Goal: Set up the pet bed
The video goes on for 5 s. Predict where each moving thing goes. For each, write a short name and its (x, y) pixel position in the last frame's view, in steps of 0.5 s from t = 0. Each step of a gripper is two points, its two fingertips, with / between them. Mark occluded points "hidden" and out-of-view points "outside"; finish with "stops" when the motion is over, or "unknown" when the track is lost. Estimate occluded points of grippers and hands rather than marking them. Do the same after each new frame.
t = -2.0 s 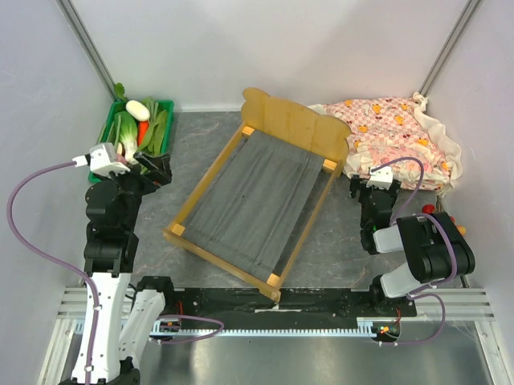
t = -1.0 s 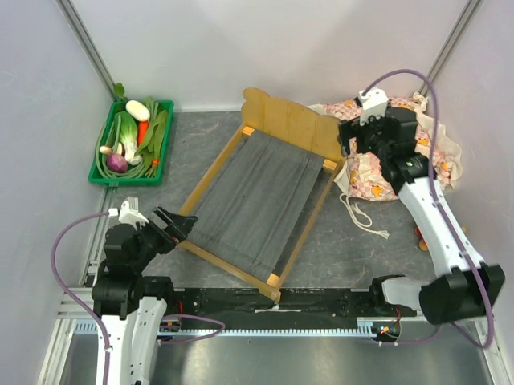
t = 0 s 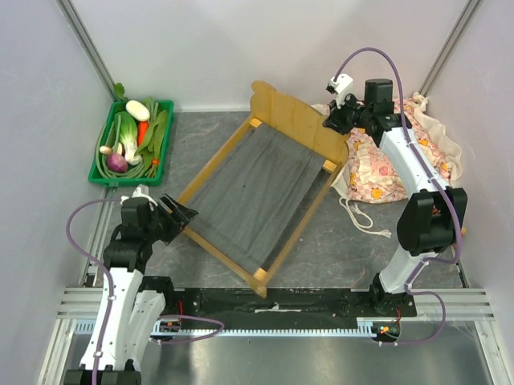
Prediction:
wooden pet bed frame: (263, 186) (267, 177) (271, 173) stops
small pink ruffled pillow: (387, 164) (389, 164) (391, 164) (391, 164) (392, 163) (401, 128) (321, 111) (202, 156) (155, 207) (150, 228) (151, 233)
robot's left gripper: (184, 226)/(197, 213) (182, 200)/(197, 188) (186, 175)/(203, 165) (176, 170)/(199, 161) (171, 167)/(195, 159) (169, 171)/(194, 163) (154, 169)/(181, 161) (106, 148)/(138, 138) (105, 154)/(136, 143) (106, 156)/(137, 145) (114, 152)/(144, 141)
robot's right gripper: (326, 122)/(326, 122) (340, 140)/(340, 140) (350, 154)/(350, 154) (393, 125)/(422, 135) (395, 166)/(411, 184) (404, 157)/(404, 157) (363, 77)/(363, 77) (210, 171)/(210, 171) (164, 203)/(164, 203) (158, 211)/(168, 199) (300, 105)/(326, 101)

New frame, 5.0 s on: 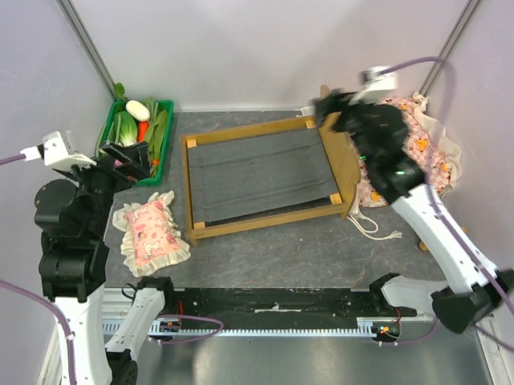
pink checkered duck-print mattress: (390, 149) (390, 149) (390, 149) (394, 135) (397, 121) (378, 71) (296, 121) (291, 183) (308, 216) (311, 222) (312, 222)
robot's left gripper: (116, 152)/(145, 140) (148, 154)/(174, 145) (155, 157)/(180, 149) (157, 158)/(182, 149) (159, 157)/(184, 148) (163, 157)/(187, 148) (117, 143)/(145, 129) (135, 129)/(163, 119) (210, 130)/(228, 127) (260, 154)/(274, 158) (279, 170)/(287, 176)
robot's right gripper: (314, 99)/(341, 98) (388, 166)/(404, 182) (383, 178)/(396, 195) (384, 186)/(388, 192) (419, 91)/(419, 91) outside (263, 33)/(263, 33) (265, 158)/(265, 158) (303, 219)/(303, 219) (311, 231)/(311, 231) (310, 230)/(310, 230)

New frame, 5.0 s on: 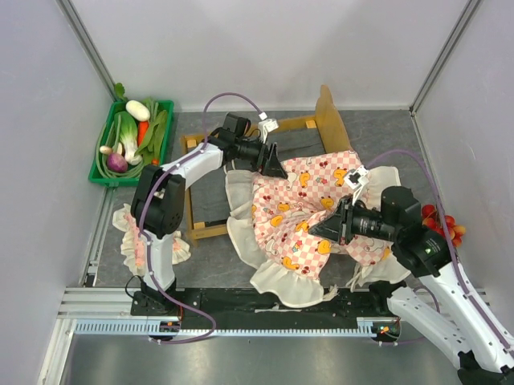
pink checkered duck-print mattress: (312, 222) (309, 193) (230, 110) (248, 152) (256, 156) (262, 175) (262, 175) (262, 175) (263, 175) (270, 164) (270, 170)
robot's left gripper: (280, 171)/(287, 177) (277, 143)/(277, 143) (186, 73)/(186, 73) (202, 155)/(202, 155) (204, 157)/(204, 157) (185, 172)/(204, 166) (190, 161)/(209, 155) (196, 161)/(214, 156) (213, 163)/(213, 163) (218, 160)/(218, 160) (207, 162)/(209, 161)
robot's right gripper: (309, 230)/(309, 230) (308, 170)/(308, 170) (274, 66)/(274, 66) (303, 124)/(303, 124) (307, 115)/(307, 115) (305, 140)/(319, 135) (294, 139)/(311, 134) (295, 148)/(310, 144) (300, 142)/(300, 142) (299, 109)/(299, 109) (293, 123)/(306, 120)

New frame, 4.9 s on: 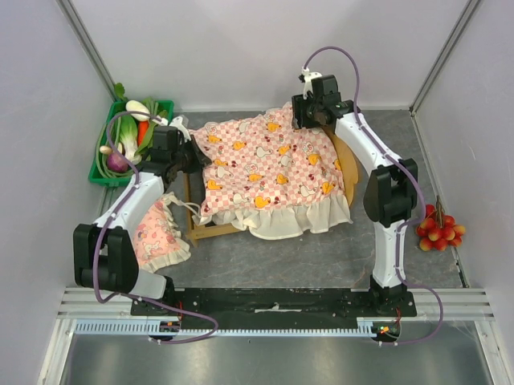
wooden pet bed frame: (272, 172) (272, 172) (272, 172) (272, 172) (292, 170) (297, 169) stops
pink checkered duck-print mattress: (270, 170) (270, 170) (270, 170) (270, 170) (289, 169) (294, 168) stops
robot's left gripper: (210, 161)/(210, 161) (184, 167)/(206, 162) (173, 190)/(198, 183) (179, 187)/(203, 181) (188, 188)/(210, 184) (200, 184)/(223, 182) (181, 187)/(204, 180) (182, 187)/(205, 180) (189, 188)/(211, 184) (210, 190)/(230, 192) (209, 184)/(228, 188)
robot's right gripper: (294, 124)/(306, 121) (287, 138)/(302, 132) (331, 114)/(357, 110) (340, 136)/(350, 134) (367, 138)/(367, 138) (339, 128)/(357, 124) (244, 215)/(257, 204) (229, 205)/(248, 198) (247, 185)/(247, 185) (266, 166)/(266, 166) (267, 167)/(267, 167)

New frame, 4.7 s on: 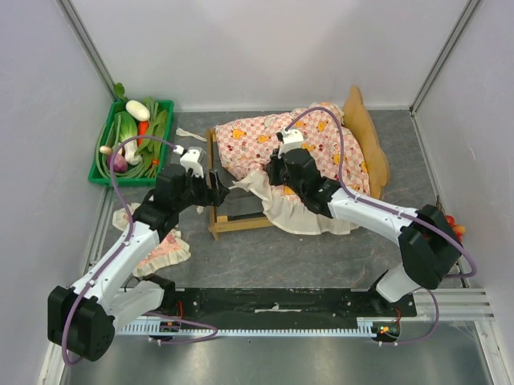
robot's left gripper: (209, 187)/(228, 190) (210, 180)/(229, 186) (221, 181)/(235, 187) (230, 185)/(238, 189) (233, 183)/(233, 183) (239, 179)/(239, 179) (240, 219)/(240, 219) (235, 237)/(243, 241) (227, 192)/(242, 198) (228, 192)/(239, 206) (234, 199)/(241, 212)
robot's right gripper: (266, 166)/(266, 166) (270, 167)/(270, 167) (273, 166)/(273, 166) (273, 166)/(273, 166) (273, 166)/(273, 166) (269, 178)/(269, 178) (273, 203)/(273, 203) stops

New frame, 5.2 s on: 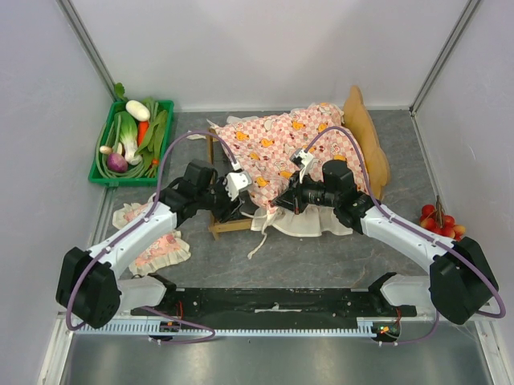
robot's left gripper: (235, 201)/(241, 214) (238, 210)/(240, 214) (250, 201)/(250, 201) (252, 195)/(252, 195) (245, 209)/(245, 209) (232, 210)/(242, 214) (200, 198)/(219, 199) (204, 211)/(223, 211) stops
robot's right gripper: (272, 202)/(272, 202) (272, 201)/(272, 201) (272, 201)/(272, 201) (272, 200)/(272, 200) (272, 201)/(272, 201) (261, 209)/(261, 209) (234, 198)/(234, 198) (247, 207)/(247, 207) (234, 196)/(234, 196) (235, 215)/(243, 208) (261, 227)/(264, 224)

